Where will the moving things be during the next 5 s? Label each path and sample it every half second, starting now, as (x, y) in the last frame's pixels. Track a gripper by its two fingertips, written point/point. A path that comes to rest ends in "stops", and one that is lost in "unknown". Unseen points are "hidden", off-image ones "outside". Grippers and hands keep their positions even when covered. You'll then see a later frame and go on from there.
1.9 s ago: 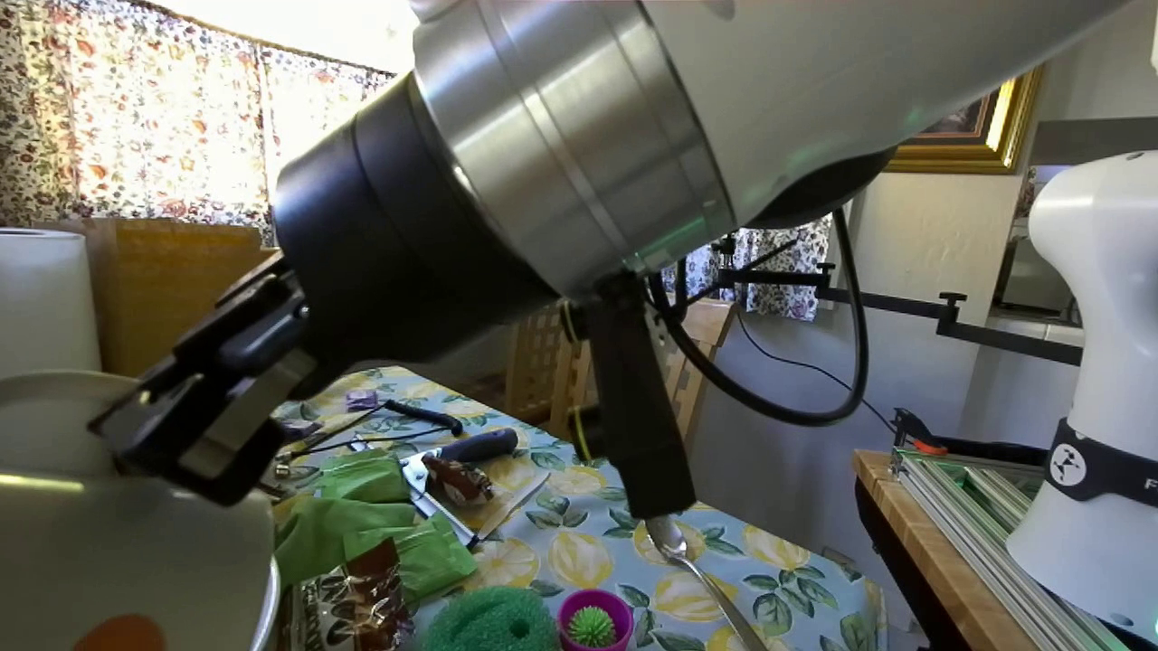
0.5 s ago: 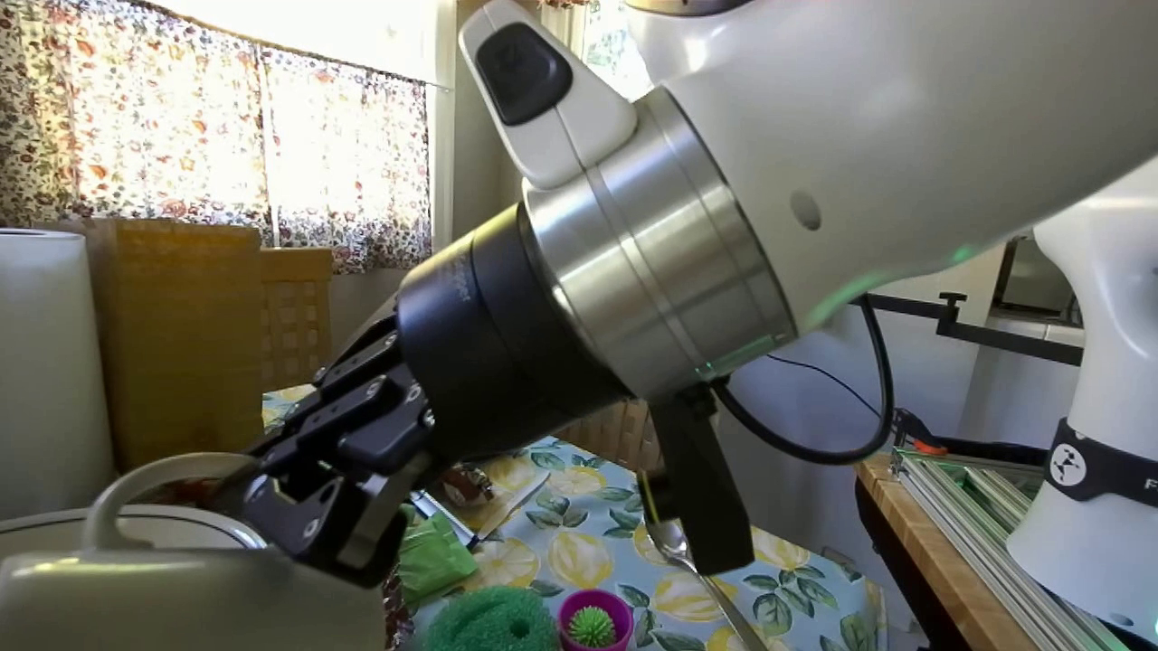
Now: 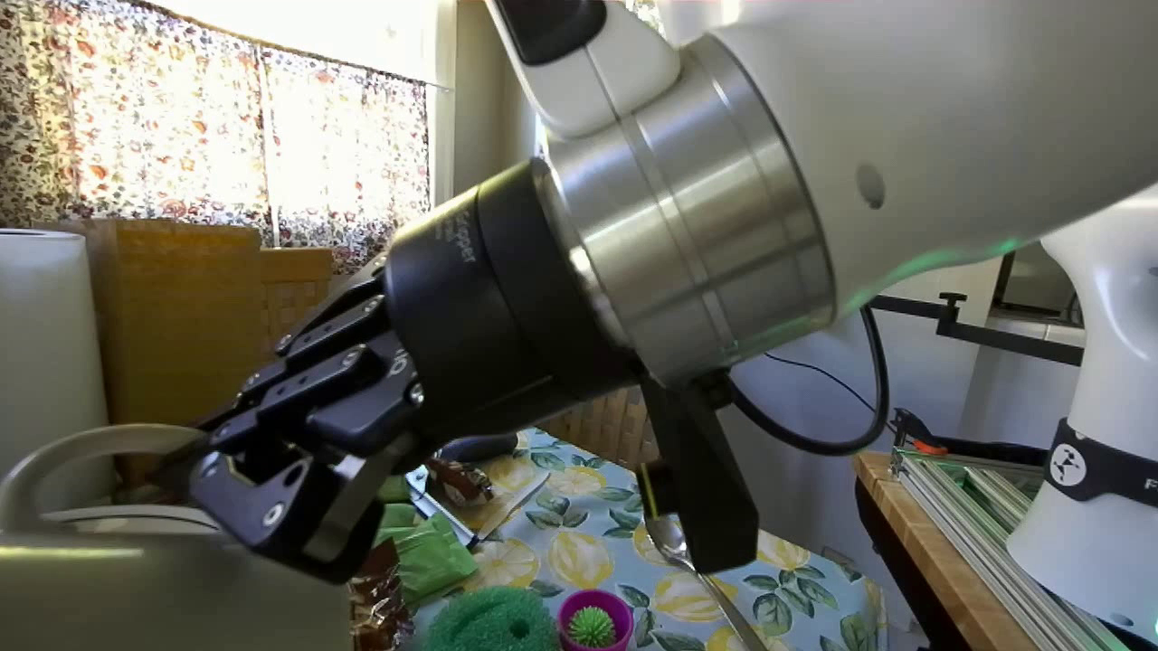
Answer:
white mug with orange flower: (159, 637) (132, 614) (115, 598) (116, 594) (123, 598) (126, 603) (146, 612) (159, 613) (159, 612) (187, 616) (201, 605)
gripper: (184, 459)/(170, 482) (153, 424)/(136, 448) (146, 390)/(126, 411) (174, 404)/(156, 424) (176, 407)/(158, 428) (168, 407)/(151, 428) (202, 431)/(187, 452) (202, 432)/(187, 453) (209, 441)/(195, 462) (299, 474)/(285, 490) (340, 495)/(325, 509)

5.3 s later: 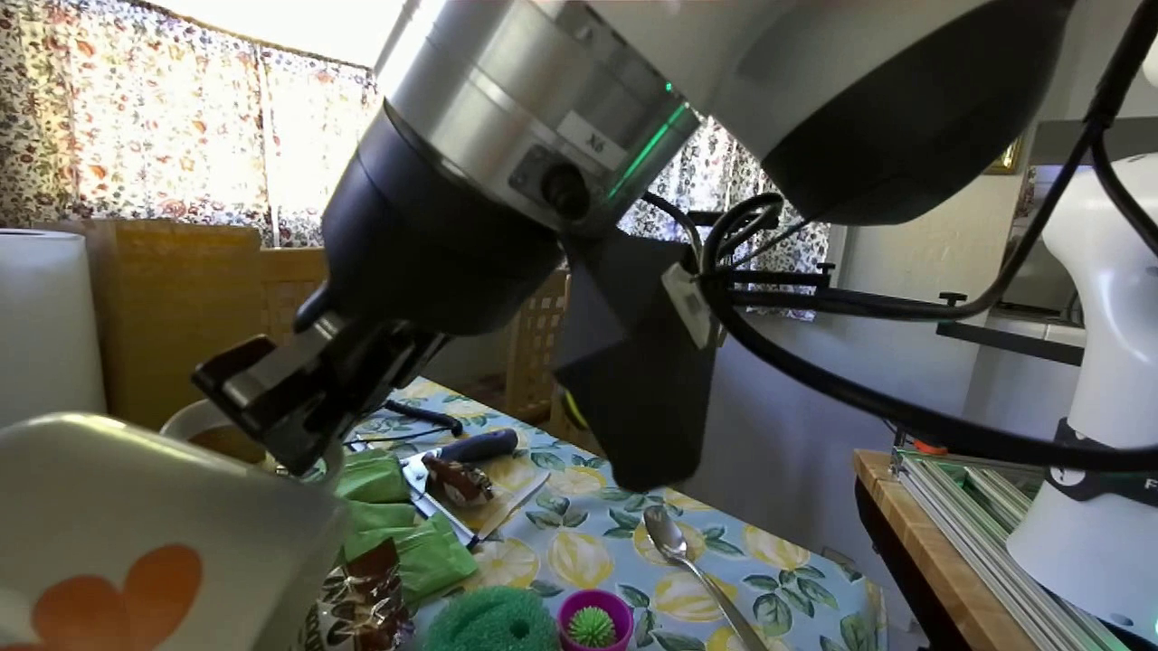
white mug with orange flower: (152, 561) (132, 481) (109, 443) (127, 459) (211, 517) (236, 493) (259, 421) (267, 385) (266, 384) (289, 413) (345, 338)
gripper: (304, 444)/(286, 456) (307, 398)/(288, 404) (290, 394)/(269, 396) (312, 415)/(291, 416) (388, 470)/(369, 474) (403, 452)/(384, 455) (398, 411)/(382, 410) (395, 404)/(380, 401) (396, 405)/(381, 401) (431, 448)/(415, 444) (463, 382)/(450, 378)

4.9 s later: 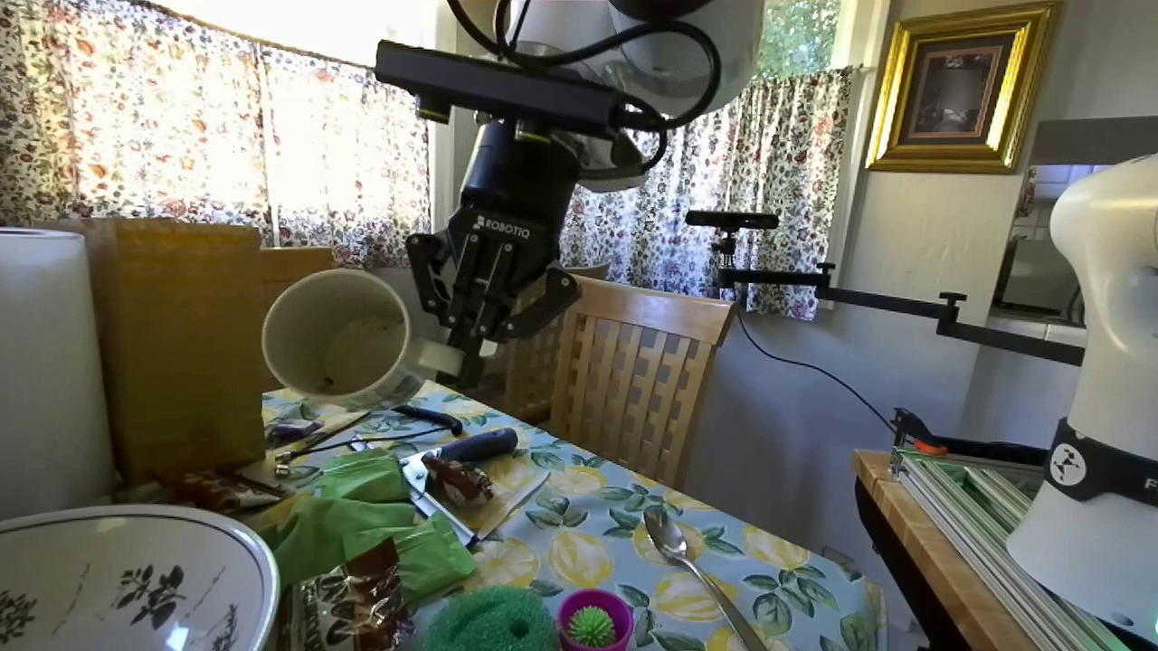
white mug with orange flower: (344, 340) (353, 324) (380, 345) (396, 370) (435, 396) (488, 426) (541, 455) (548, 485) (548, 515) (550, 519) (537, 513)
gripper: (464, 389)/(451, 384) (439, 363)/(429, 359) (446, 380)/(438, 377) (456, 404)/(449, 401) (500, 412)/(494, 411) (561, 434)/(556, 434) (591, 469)/(585, 469) (596, 514)/(589, 513) (600, 546)/(593, 544) (605, 552)/(591, 546) (632, 548)/(585, 529)

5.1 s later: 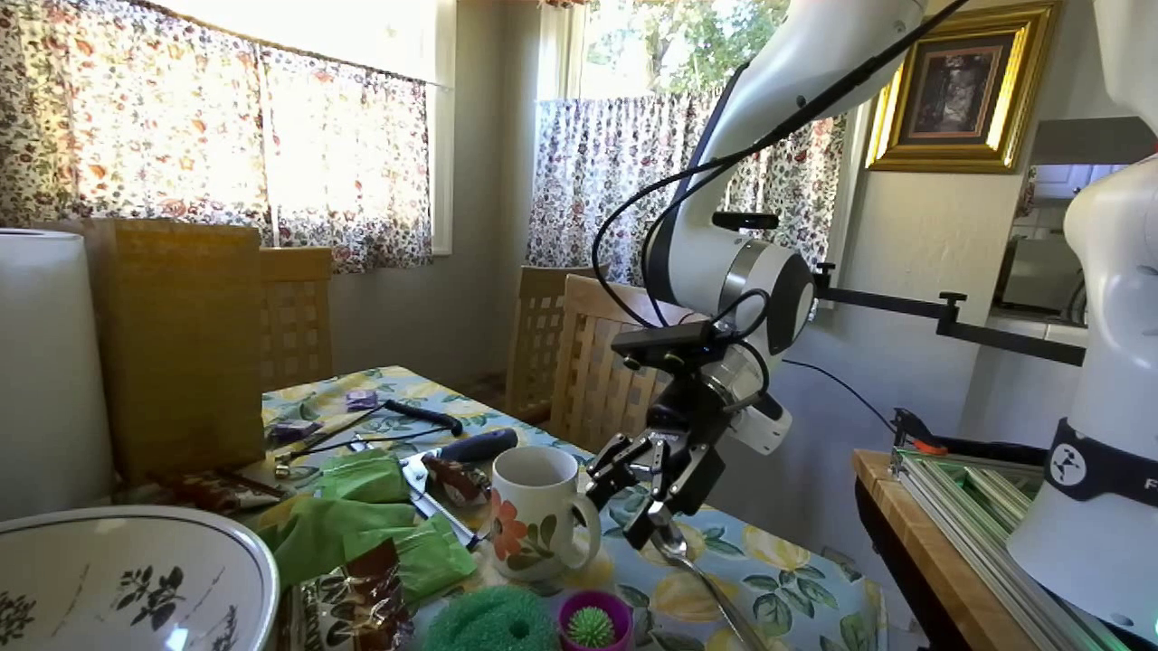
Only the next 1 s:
gripper: (635, 545)/(586, 525) (646, 507)/(597, 487) (697, 473)/(635, 458)

